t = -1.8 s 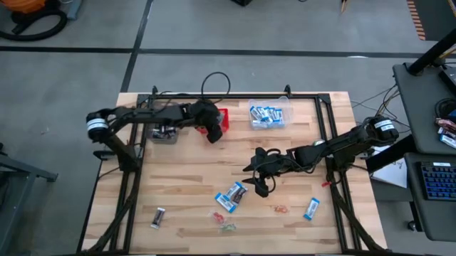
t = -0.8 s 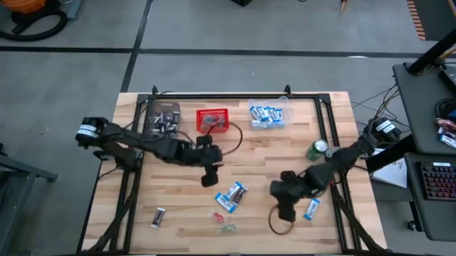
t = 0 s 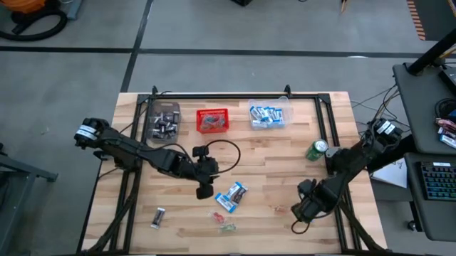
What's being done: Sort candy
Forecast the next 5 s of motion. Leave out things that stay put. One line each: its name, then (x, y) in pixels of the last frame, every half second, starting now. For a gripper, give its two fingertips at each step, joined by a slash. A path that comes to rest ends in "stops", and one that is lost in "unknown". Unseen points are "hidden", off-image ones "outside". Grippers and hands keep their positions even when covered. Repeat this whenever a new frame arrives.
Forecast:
blue and white candy bar: hidden hidden (302, 196) (286, 182) (276, 173) (276, 172) (276, 173) (274, 173) (272, 171) (270, 130) (269, 116)
robot's left gripper: (218, 169)/(219, 176) (216, 166)/(218, 172) (217, 163)/(218, 170) (220, 163)/(221, 170) (221, 163)/(223, 170) (221, 164)/(223, 171) (221, 164)/(222, 171) (221, 164)/(223, 171) (221, 165)/(223, 171) (209, 172)/(211, 178) (207, 175)/(209, 181)
robot's right gripper: (309, 212)/(318, 207) (310, 211)/(318, 208) (300, 200)/(301, 199) (289, 186)/(289, 186) (277, 156)/(277, 155) (274, 170)/(276, 167) (275, 178)/(281, 170) (274, 177)/(277, 174) (272, 174)/(273, 173) (267, 126)/(268, 126) (273, 113)/(277, 111)

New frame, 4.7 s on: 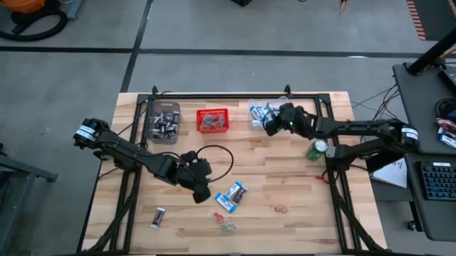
blue and white candy bar: (269, 114) (269, 117) (269, 120) (267, 122) (263, 124) stops
robot's left gripper: (208, 173)/(210, 179) (201, 181)/(204, 187) (164, 214)/(169, 218) (156, 219)/(162, 222) (156, 215)/(161, 219) (164, 215)/(165, 216) (187, 197)/(187, 197) (202, 168)/(202, 168) (215, 164)/(216, 164) (216, 165)/(217, 165) (191, 142)/(191, 142)
robot's right gripper: (272, 115)/(272, 115) (271, 114)/(278, 111) (262, 122)/(269, 117) (259, 123)/(266, 118) (258, 127)/(264, 122) (255, 132)/(261, 126) (253, 153)/(256, 144) (250, 159)/(254, 150) (246, 165)/(250, 156) (247, 168)/(250, 159) (247, 169)/(249, 159)

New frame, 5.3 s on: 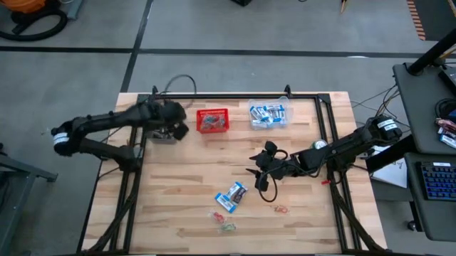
blue and white candy bar: (233, 191) (233, 191) (233, 191) (233, 191) (232, 190) (228, 186) (225, 179) stops
brown and silver candy bar: (239, 195) (239, 195) (239, 195) (239, 195) (238, 194) (236, 189) (233, 184) (232, 180) stops
robot's left gripper: (173, 120)/(174, 120) (160, 117)/(164, 119) (174, 126)/(180, 131) (201, 163)/(204, 171) (207, 174)/(209, 182) stops
robot's right gripper: (246, 169)/(249, 159) (246, 169)/(249, 159) (244, 180)/(246, 170) (243, 195)/(244, 185) (239, 195)/(239, 186) (234, 191)/(234, 183) (231, 181)/(231, 181) (231, 177)/(231, 176) (231, 174)/(231, 173) (239, 172)/(239, 172) (235, 172)/(235, 172)

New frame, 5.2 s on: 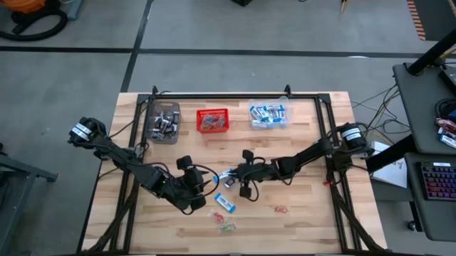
blue and white candy bar: (224, 176) (224, 176) (223, 175) (221, 175) (220, 175) (249, 128) (260, 110) (261, 112) stops
robot's left gripper: (209, 174)/(211, 180) (210, 175)/(212, 181) (211, 176)/(214, 182) (212, 175)/(214, 181) (212, 174)/(215, 180) (215, 175)/(217, 182) (216, 174)/(218, 180) (217, 172)/(220, 178) (220, 177)/(224, 187) (222, 182)/(226, 193) (231, 177)/(235, 188)
robot's right gripper: (228, 173)/(229, 172) (227, 175)/(228, 167) (224, 178)/(225, 169) (220, 178)/(220, 173) (219, 173)/(219, 172) (259, 120)/(260, 120) (270, 110)/(273, 109) (260, 124)/(266, 119) (257, 173)/(261, 166) (263, 188)/(267, 181) (264, 187)/(267, 181)

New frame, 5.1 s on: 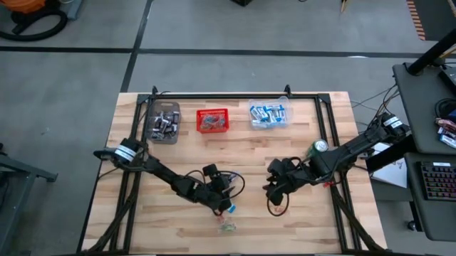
brown and silver candy bar: (229, 179) (229, 180) hidden hidden hidden hidden hidden hidden hidden hidden (169, 127)
robot's left gripper: (230, 177)/(234, 187) (229, 182)/(230, 182) (181, 129)/(181, 129) (168, 124)/(168, 124) (168, 126)/(168, 126) (167, 125)/(169, 127) (168, 124)/(171, 126) (169, 124)/(172, 127) (170, 126)/(173, 129) (170, 127)/(174, 130) (174, 135)/(178, 138)
robot's right gripper: (264, 188)/(267, 181) (265, 188)/(268, 181) (259, 188)/(262, 181) (258, 188)/(261, 180) (258, 187)/(261, 179) (257, 187)/(260, 179) (257, 193)/(261, 186) (262, 202)/(265, 196) (263, 207)/(265, 199) (264, 208)/(266, 200) (259, 201)/(260, 192)

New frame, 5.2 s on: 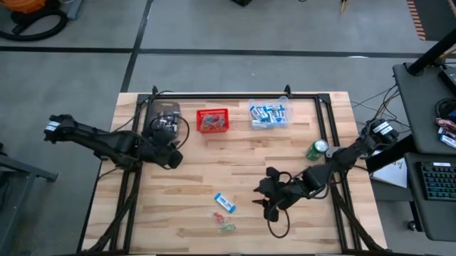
orange-red candy in clear wrapper: hidden hidden hidden hidden hidden hidden (221, 127) (215, 119) stops
robot's left gripper: (177, 138)/(180, 142) (186, 149)/(189, 152) (194, 160)/(196, 164) (201, 165)/(203, 169) (202, 168)/(203, 173) (198, 173)/(199, 178) (192, 174)/(193, 179) (193, 166)/(194, 171) (195, 169)/(197, 173) (202, 179)/(204, 184) (217, 193)/(217, 203)
robot's right gripper: (254, 201)/(254, 192) (255, 207)/(256, 199) (269, 214)/(270, 206) (285, 218)/(286, 210) (286, 215)/(286, 213) (254, 187)/(254, 187) (223, 121)/(223, 120) (216, 117)/(216, 116) (214, 121)/(218, 115) (227, 129)/(231, 120) (240, 166)/(241, 154)

